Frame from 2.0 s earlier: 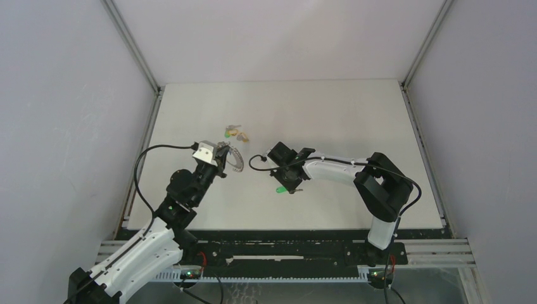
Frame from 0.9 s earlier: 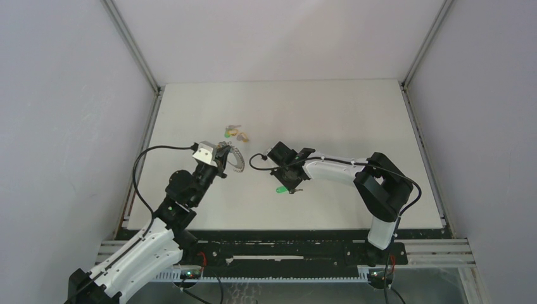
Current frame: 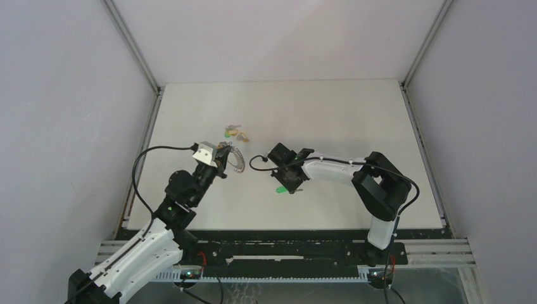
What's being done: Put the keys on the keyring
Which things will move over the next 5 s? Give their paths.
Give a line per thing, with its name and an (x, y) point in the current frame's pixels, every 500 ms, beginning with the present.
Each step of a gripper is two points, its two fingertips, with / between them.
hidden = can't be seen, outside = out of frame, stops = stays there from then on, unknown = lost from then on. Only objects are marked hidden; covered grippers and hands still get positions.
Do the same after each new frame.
large metal keyring: (235, 158) (235, 158) (237, 159) (245, 164) (262, 182) (266, 192) stops
robot's left gripper: (229, 146)/(229, 146) (229, 146)/(229, 146) (231, 146)/(231, 146) (242, 152)/(242, 152) (260, 172)/(260, 172) (265, 183)/(265, 183) stops
robot's right gripper: (291, 189)/(291, 188) (291, 189)/(291, 188) (292, 187)/(292, 187) (293, 173)/(293, 172) (289, 176)/(289, 175) (279, 181)/(279, 180) (275, 184)/(275, 184) stops

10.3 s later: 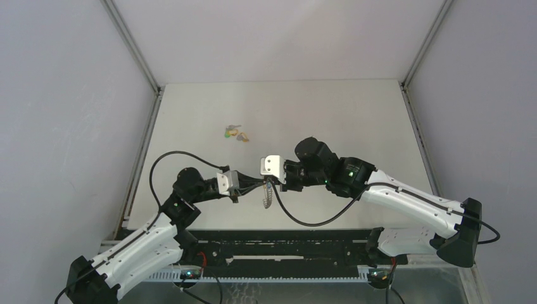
large metal keyring: (268, 191) (268, 191) (268, 193) (267, 192) (266, 190) (266, 185) (267, 179) (266, 177) (268, 179) (270, 182) (271, 182)
robot's left gripper: (266, 181)/(266, 181) (266, 182)/(266, 182) (267, 184)/(267, 184) (266, 183)/(266, 183) (266, 181)/(266, 181) (266, 176)/(266, 176) (262, 170)/(262, 170) (263, 167)/(263, 167) (265, 169)/(265, 169) stops
robot's right gripper: (273, 180)/(273, 180) (272, 182)/(272, 181) (272, 183)/(272, 183) (272, 184)/(272, 183) (272, 184)/(272, 184) (272, 183)/(272, 182) (281, 172)/(282, 167) (274, 167)/(276, 159) (272, 167)/(272, 161) (272, 172)/(272, 168) (278, 165)/(278, 160)

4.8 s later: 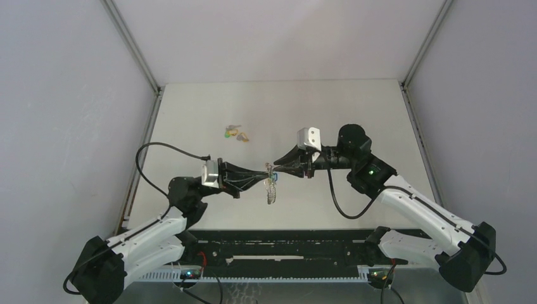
large metal keyring: (271, 183) (272, 180) (273, 177) (274, 177) (277, 175) (282, 170) (280, 168) (275, 173) stops
key with green tag: (274, 178) (275, 175) (276, 173) (277, 173) (281, 170) (288, 166) (287, 165) (284, 169) stops
robot's left gripper: (268, 173)/(268, 173) (270, 169)/(270, 169) (271, 166)/(271, 166) (272, 166)/(272, 166) (272, 163)/(272, 166) (251, 145)/(263, 170) (261, 151)/(268, 170) (270, 155)/(272, 165) (274, 161)/(275, 165) stops
robot's right gripper: (274, 167)/(274, 163) (279, 164)/(279, 157) (274, 163)/(274, 158) (273, 166)/(273, 163) (276, 165)/(276, 164) (286, 158)/(286, 157) (278, 155)/(278, 155) (280, 165)/(280, 164) stops

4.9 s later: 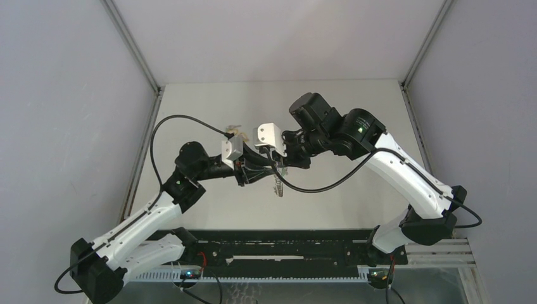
large metal keyring: (278, 175) (278, 177) (276, 177) (271, 172) (271, 168) (272, 166) (270, 167) (269, 168) (270, 171) stops
key with green tag: (284, 170) (284, 173) (282, 173) (277, 167) (276, 163) (275, 160) (274, 161) (273, 162) (274, 164) stops
robot's left gripper: (276, 163)/(277, 170) (276, 163)/(277, 169) (278, 167)/(278, 167) (271, 160)/(271, 160) (270, 157)/(270, 157) (270, 154)/(270, 154) (269, 151)/(269, 151) (270, 153)/(270, 153) (270, 155)/(270, 155) (272, 158)/(272, 158) (272, 159)/(272, 159)
robot's right gripper: (279, 165)/(279, 165) (278, 166)/(278, 166) (277, 166)/(277, 165) (290, 168)/(291, 158) (275, 158)/(277, 149) (275, 156)/(276, 152) (273, 156)/(273, 156) (277, 158)/(278, 154) (283, 159)/(283, 153) (276, 161)/(275, 155) (275, 160)/(275, 159)

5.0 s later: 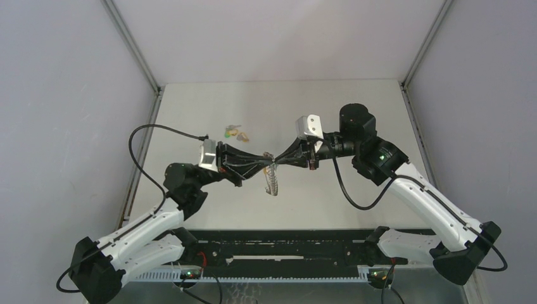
large metal keyring: (270, 174) (288, 167) (285, 171) (284, 171) (284, 172) (283, 175) (281, 174) (279, 173) (278, 171) (277, 167) (276, 165)
key with green tag: (274, 167) (293, 164) (292, 167) (290, 169) (290, 170) (289, 172) (286, 170) (284, 167) (284, 168) (283, 164) (281, 162)
robot's left gripper: (272, 159)/(272, 160) (268, 154)/(272, 166) (275, 151)/(278, 162) (283, 158)/(284, 165) (285, 161)/(286, 167) (285, 164)/(285, 164) (280, 162)/(280, 162) (278, 159)/(278, 159) (278, 159)/(278, 159) (277, 154)/(277, 154) (275, 150)/(275, 150)
robot's right gripper: (275, 160)/(275, 159) (292, 150)/(292, 149) (290, 158)/(290, 158) (288, 163)/(287, 162) (287, 163)/(287, 163) (286, 164)/(286, 164) (296, 163)/(296, 156) (287, 154)/(288, 150) (283, 158)/(283, 154) (284, 159)/(285, 154) (280, 156)/(280, 154)

